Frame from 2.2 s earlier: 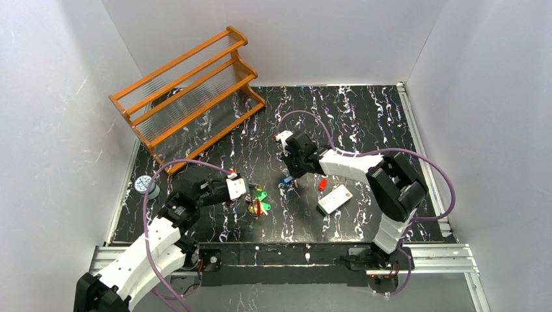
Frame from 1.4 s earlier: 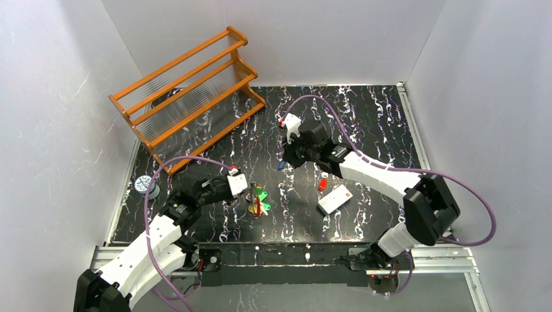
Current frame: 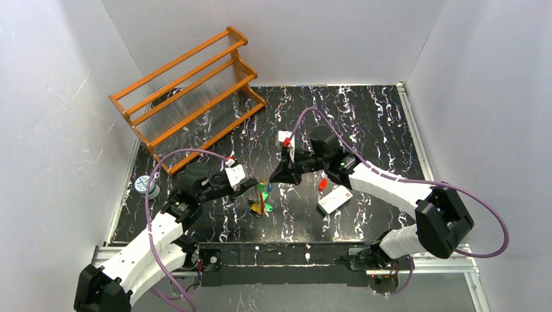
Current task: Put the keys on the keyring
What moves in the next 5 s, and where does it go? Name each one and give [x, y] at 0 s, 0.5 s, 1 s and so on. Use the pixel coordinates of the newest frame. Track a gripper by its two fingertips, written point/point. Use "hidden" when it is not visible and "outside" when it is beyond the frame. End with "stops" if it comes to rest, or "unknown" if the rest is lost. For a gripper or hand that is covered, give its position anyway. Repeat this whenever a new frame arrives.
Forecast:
robot's right gripper: [269, 179]/[269, 179] [265, 181]/[265, 181] [262, 179]/[262, 179] [262, 177]/[262, 177] [264, 177]/[264, 177] [266, 181]/[268, 168] [271, 191]/[270, 172] [267, 188]/[266, 178] [265, 185]/[265, 184] [267, 185]/[267, 185] [269, 175]/[269, 175]

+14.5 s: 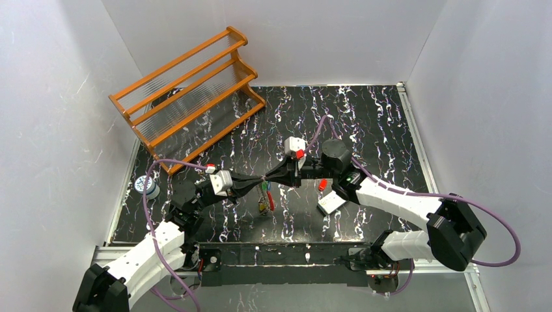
blue-tagged key: [268, 185] [270, 190] [273, 190] [275, 186] [271, 196] [270, 196] [270, 196] [267, 194] [265, 192] stops
robot's left gripper: [263, 177]/[263, 179] [264, 178]/[264, 180] [263, 174]/[265, 181] [257, 177]/[260, 185] [258, 185]/[260, 193] [263, 186]/[264, 191] [265, 189]/[265, 190] [262, 186]/[262, 187] [260, 182]/[261, 183] stops
robot's right gripper: [265, 177]/[265, 175] [264, 182]/[264, 182] [267, 182]/[267, 182] [269, 181]/[269, 181] [265, 189]/[265, 189] [266, 191]/[266, 191] [266, 191]/[266, 191] [264, 190]/[265, 179] [264, 185]/[264, 174] [262, 184]/[262, 173] [261, 177]/[264, 172]

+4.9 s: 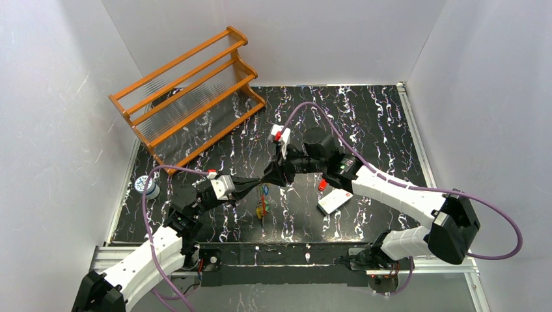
robot's right gripper: [261, 179]/[263, 172] [269, 176]/[270, 175] [265, 181]/[266, 179] [265, 183]/[265, 182] [265, 182]/[265, 182] [266, 184]/[266, 184] [265, 184]/[266, 184] [268, 179]/[270, 170] [269, 189]/[269, 177] [264, 188]/[265, 180] [263, 184]/[263, 180]

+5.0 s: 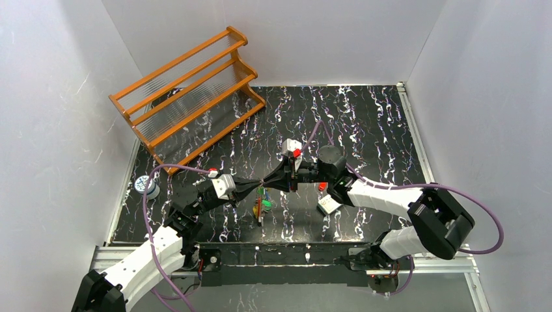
blue-tagged key: [265, 194] [269, 193] [273, 191] [276, 191] [273, 198] [271, 198] [270, 198] [267, 194] [267, 191] [266, 187] [268, 186]

